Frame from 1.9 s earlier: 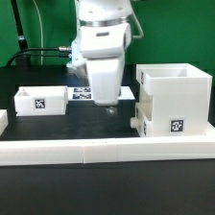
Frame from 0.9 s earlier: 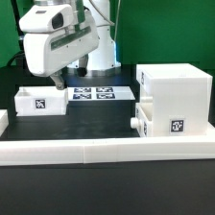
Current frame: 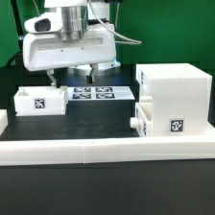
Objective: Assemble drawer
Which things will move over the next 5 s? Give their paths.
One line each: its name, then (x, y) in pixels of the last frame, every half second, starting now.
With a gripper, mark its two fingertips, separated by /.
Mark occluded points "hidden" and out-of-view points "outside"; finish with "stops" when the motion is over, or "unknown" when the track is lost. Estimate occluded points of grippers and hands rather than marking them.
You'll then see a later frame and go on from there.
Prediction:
small white drawer with knob: (41, 100) (41, 100) (41, 100) (41, 100) (42, 100) (44, 100) (55, 91) (62, 90) (73, 93) (85, 93) (91, 93)
gripper: (59, 87)/(87, 83) (59, 87)/(87, 84) (55, 98)/(83, 95) (51, 103)/(79, 100) (58, 102)/(72, 101) (64, 102)/(66, 102) (75, 91)/(77, 91) (77, 85)/(79, 85) (76, 90)/(77, 90) (75, 92)/(75, 91) (82, 89)/(82, 88)

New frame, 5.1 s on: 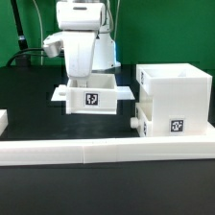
small white drawer with knob: (91, 93) (100, 94) (108, 95) (112, 97) (116, 99) (118, 98) (118, 99) (121, 102) (124, 102) stops
gripper: (81, 89)/(81, 89) (86, 91)/(86, 90) (93, 92)/(93, 91) (96, 92)/(96, 92) (101, 96)/(101, 95) (104, 95)/(104, 94) (105, 95)/(105, 94) (106, 98)/(106, 98) (108, 98)/(108, 98) (113, 98)/(113, 97) (111, 98)/(111, 98)

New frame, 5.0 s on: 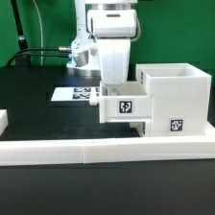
small white drawer with knob: (125, 102) (124, 102) (124, 102) (127, 103) (129, 103) (130, 103) (130, 103) (130, 103) (130, 103) (136, 102) (156, 101)
gripper: (111, 98)/(111, 98) (109, 98)/(109, 98) (107, 99)/(107, 99) (110, 100)/(110, 99) (115, 100)/(115, 99) (118, 99)/(118, 99) (108, 77)/(107, 71) (81, 72)/(80, 63) (74, 97)/(74, 85) (91, 103)/(92, 89) (118, 99)/(120, 84)

